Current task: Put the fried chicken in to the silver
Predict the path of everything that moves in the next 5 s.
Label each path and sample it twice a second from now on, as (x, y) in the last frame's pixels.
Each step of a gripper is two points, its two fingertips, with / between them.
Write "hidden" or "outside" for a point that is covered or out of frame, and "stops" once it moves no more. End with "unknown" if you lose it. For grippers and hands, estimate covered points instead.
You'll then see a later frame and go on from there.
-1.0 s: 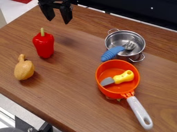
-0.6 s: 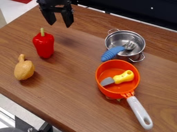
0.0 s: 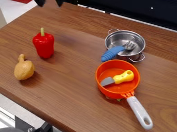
toy fried chicken drumstick: (24, 69) (24, 69) (24, 69) (24, 69) (24, 69) (24, 69) (24, 69) (24, 69) (24, 69) (14, 72) (10, 60)
black robot gripper: (41, 6)/(60, 6) (16, 8)/(36, 5) (0, 21)/(17, 22) (0, 40)/(18, 42) (0, 47)/(22, 48) (2, 53)/(25, 54) (2, 60)/(27, 57) (4, 63)/(25, 59) (11, 63)/(24, 59) (4, 66)/(13, 62) (2, 57)/(11, 51)

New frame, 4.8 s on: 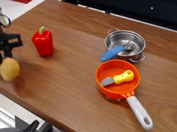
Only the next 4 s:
toy fried chicken drumstick: (9, 68) (20, 51) (59, 41) (99, 32) (126, 28) (131, 34) (130, 40) (128, 39) (126, 38)
black robot gripper: (1, 63)/(9, 59) (10, 48)/(20, 43) (44, 41)/(52, 35) (78, 34)/(85, 27) (102, 30)/(108, 24) (109, 34)/(114, 27) (108, 36)/(117, 29) (103, 36)/(117, 27) (100, 36)/(118, 25)

